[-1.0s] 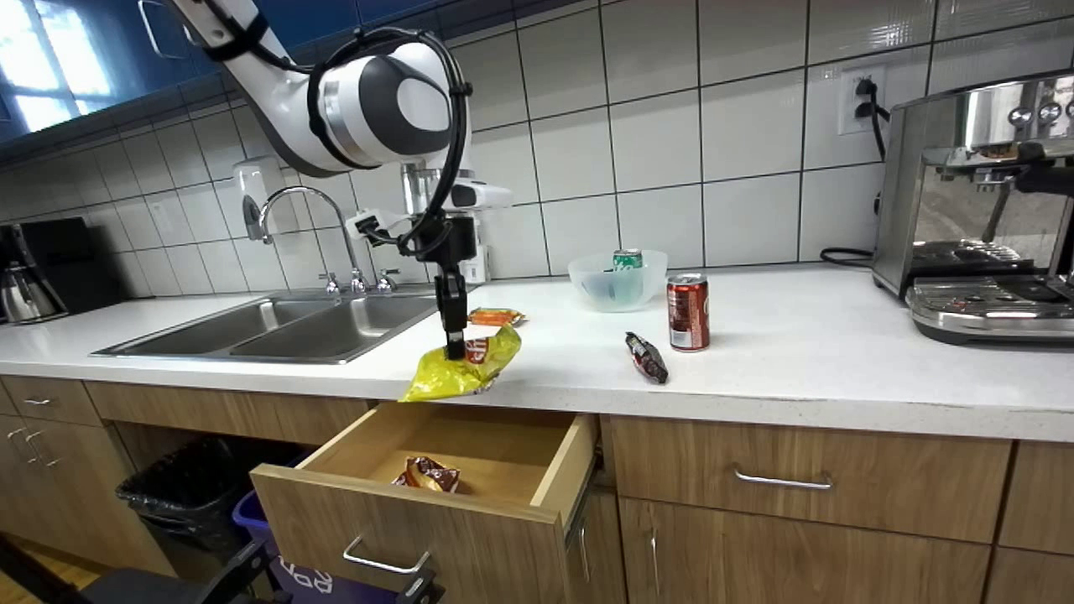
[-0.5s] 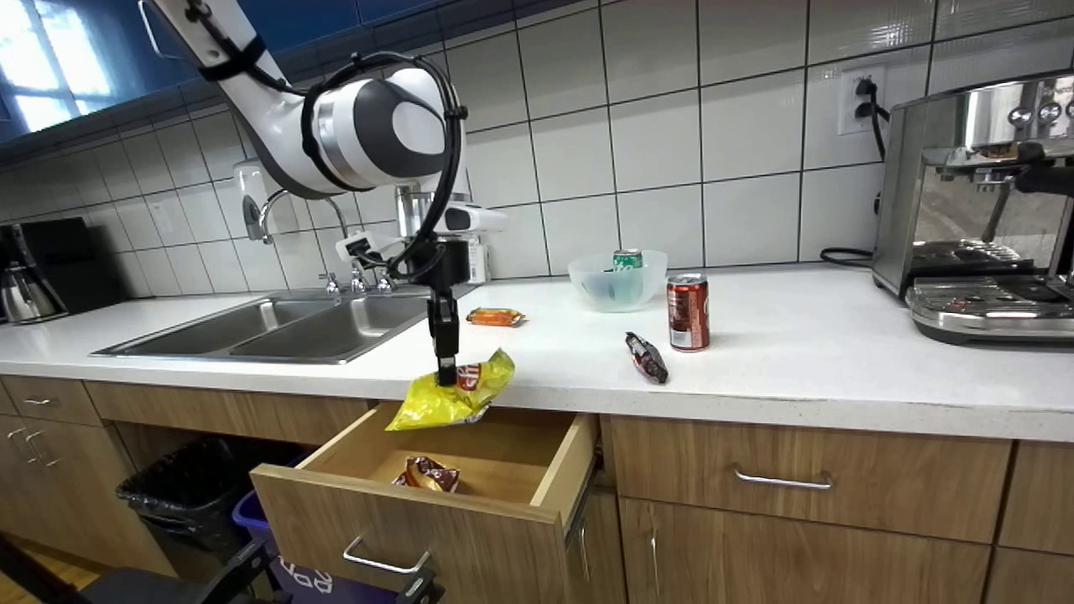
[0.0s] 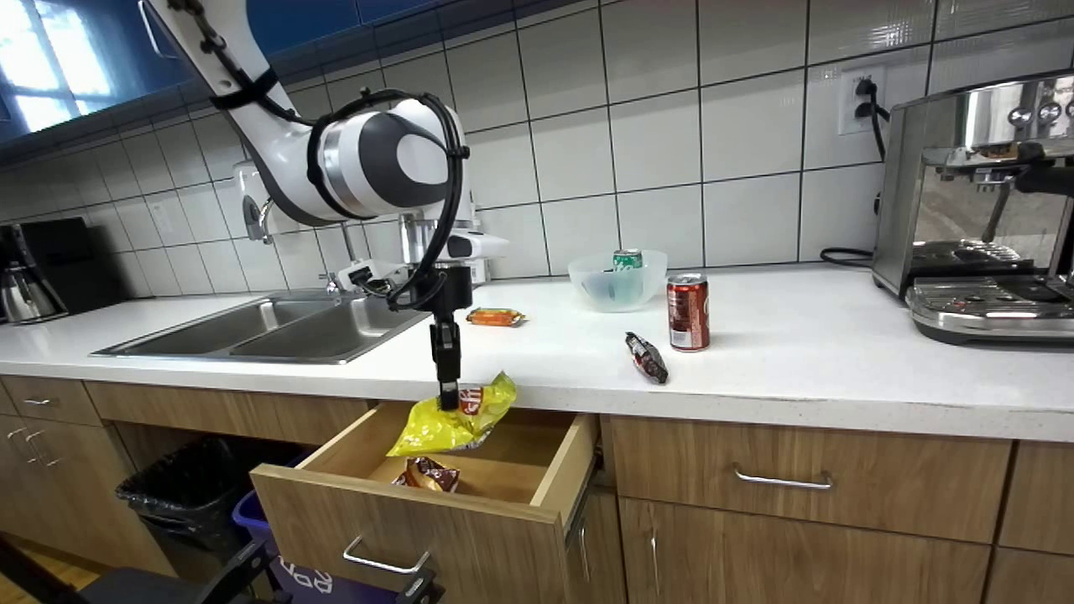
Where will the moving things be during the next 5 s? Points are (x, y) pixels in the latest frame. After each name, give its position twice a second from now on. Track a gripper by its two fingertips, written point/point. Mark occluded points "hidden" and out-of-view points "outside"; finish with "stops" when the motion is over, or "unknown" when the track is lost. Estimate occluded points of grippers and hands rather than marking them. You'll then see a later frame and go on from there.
yellow chip bag: (453, 421) (457, 442) (467, 466) (478, 482) (478, 482) (478, 482) (478, 482) (479, 481) (483, 478) (487, 474) (493, 465)
gripper: (451, 409)/(451, 409) (453, 425)/(453, 425) (452, 433)/(450, 424) (429, 439)/(422, 420) (391, 460)/(374, 442) (366, 487)/(339, 475) (356, 512)/(324, 503) (360, 536)/(325, 528) (373, 538)/(345, 529) (381, 529)/(361, 517) (394, 517)/(377, 504)

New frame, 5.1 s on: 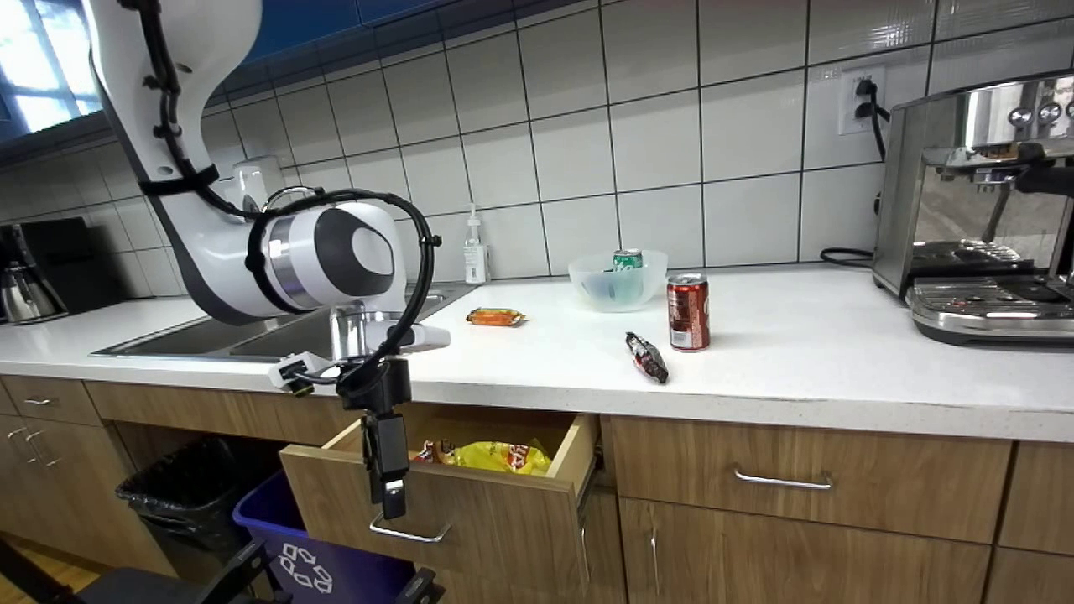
yellow chip bag: (495, 463) (505, 452) (517, 440) hidden hidden hidden hidden hidden hidden hidden hidden
wooden drawer with metal handle: (446, 487) (455, 478) (465, 470) (474, 462) stops
gripper: (397, 516)/(380, 502) (416, 499)/(398, 486) (436, 481)/(418, 470) (459, 461)/(440, 452) (463, 458)/(442, 450) (470, 451)/(441, 445) (479, 432)/(439, 431) (482, 417)/(437, 418) (489, 393)/(442, 394) (487, 357)/(442, 359) (478, 330)/(433, 334)

